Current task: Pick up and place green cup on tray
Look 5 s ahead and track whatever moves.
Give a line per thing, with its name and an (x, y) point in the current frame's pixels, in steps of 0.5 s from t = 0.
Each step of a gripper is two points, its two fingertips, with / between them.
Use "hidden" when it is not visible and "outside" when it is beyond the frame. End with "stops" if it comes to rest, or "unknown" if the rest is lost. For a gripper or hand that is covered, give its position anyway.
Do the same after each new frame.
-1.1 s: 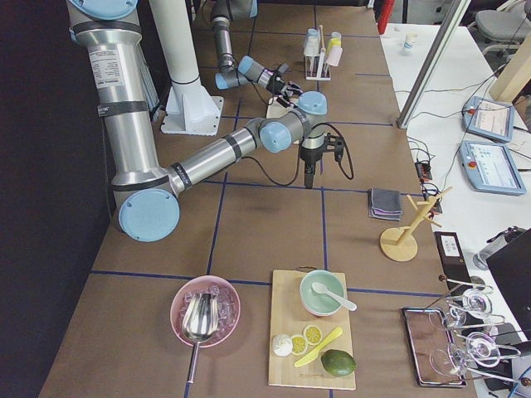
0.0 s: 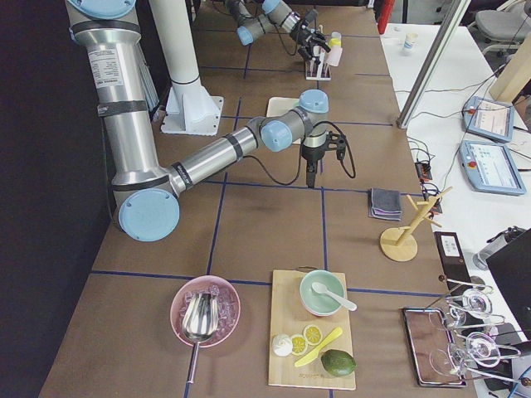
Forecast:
robot's left gripper: (330, 51)/(320, 62) (341, 17)/(334, 27) outside/(329, 1) outside outside outside outside stops
robot's right gripper: (313, 168)/(311, 187) (314, 167)/(312, 186) (315, 171)/(315, 191) (320, 189)/(321, 212) (315, 233)/(320, 261) (300, 249)/(304, 278) (298, 253)/(300, 282) (298, 253)/(298, 284) (299, 257)/(300, 288) stops

